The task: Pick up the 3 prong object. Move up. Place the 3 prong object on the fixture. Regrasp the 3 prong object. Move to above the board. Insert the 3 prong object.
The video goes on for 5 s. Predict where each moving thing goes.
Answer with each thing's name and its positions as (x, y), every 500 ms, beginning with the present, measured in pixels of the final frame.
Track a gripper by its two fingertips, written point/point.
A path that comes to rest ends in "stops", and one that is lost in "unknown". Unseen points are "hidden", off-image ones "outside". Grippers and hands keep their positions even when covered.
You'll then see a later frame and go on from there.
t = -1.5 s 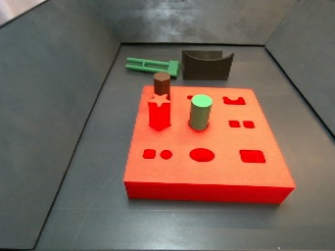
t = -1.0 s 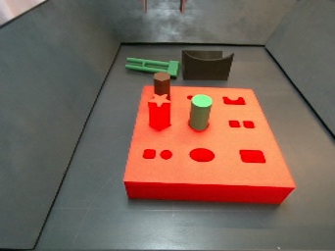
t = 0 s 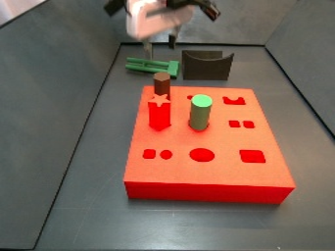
green three-prong object: (154, 67) (155, 67) (156, 67) (157, 67) (156, 66) (155, 62) (156, 45) (155, 24) (156, 3) (167, 8) (184, 15)
gripper: (171, 50)/(152, 59) (165, 64)/(150, 76) (165, 67)/(150, 80) (161, 70)/(154, 76) (160, 70)/(154, 75) (160, 67)/(153, 72) (161, 50)/(153, 55) (161, 30)/(153, 34) (160, 4)/(151, 8) (171, 14)/(160, 18) (191, 24)/(177, 26)

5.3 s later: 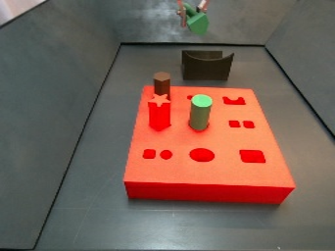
green three-prong object: (194, 18) (200, 13) (206, 7) (212, 2) (212, 15) (210, 38) (211, 41) (208, 52) stops
gripper: (199, 26)/(185, 27) (216, 17)/(200, 17) (221, 8)/(205, 8) (222, 6)/(205, 7) (218, 22)/(203, 22) (217, 49)/(202, 48) (218, 52)/(204, 52) (229, 49)/(196, 49) (235, 24)/(200, 24) (243, 3)/(205, 2) outside

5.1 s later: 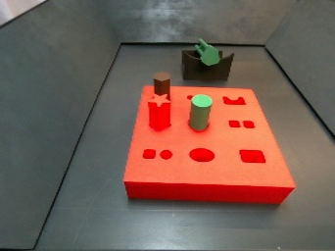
green three-prong object: (208, 52) (208, 52) (208, 52) (208, 52) (208, 52) (208, 52) (208, 52) (208, 52) (209, 49) (211, 27) (213, 1)
gripper: outside outside outside outside outside outside (234, 20)/(198, 20) (230, 46)/(197, 48) (218, 59)/(204, 60) (219, 32)/(203, 34) (220, 3)/(204, 4)

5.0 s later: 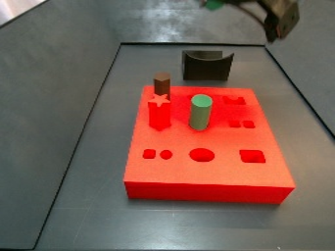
green three-prong object: (213, 1) hidden hidden hidden hidden hidden (184, 1) (210, 9) (220, 29) (221, 41) (218, 46)
gripper: (220, 3)/(204, 4) outside outside outside outside outside outside outside outside (243, 18)/(226, 21) (236, 27)/(227, 33)

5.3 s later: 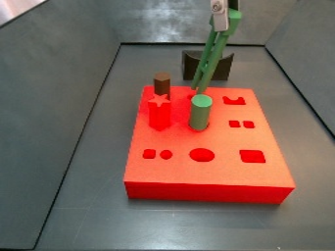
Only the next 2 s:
green three-prong object: (216, 48) (215, 52) (215, 55) (211, 58) (203, 60)
red board with shaped holes: (204, 141) (204, 141) (204, 141) (205, 138) (206, 131)
brown hexagonal peg: (162, 87) (162, 87) (162, 87) (163, 85) (164, 80)
red star peg: (160, 112) (160, 112) (160, 112) (161, 109) (163, 103)
green cylinder peg: (200, 112) (200, 112) (200, 112) (201, 109) (201, 103)
gripper: (232, 24)/(224, 29) (231, 28)/(224, 33) (230, 31)/(222, 37) (226, 36)/(219, 42) (209, 39)/(202, 45)

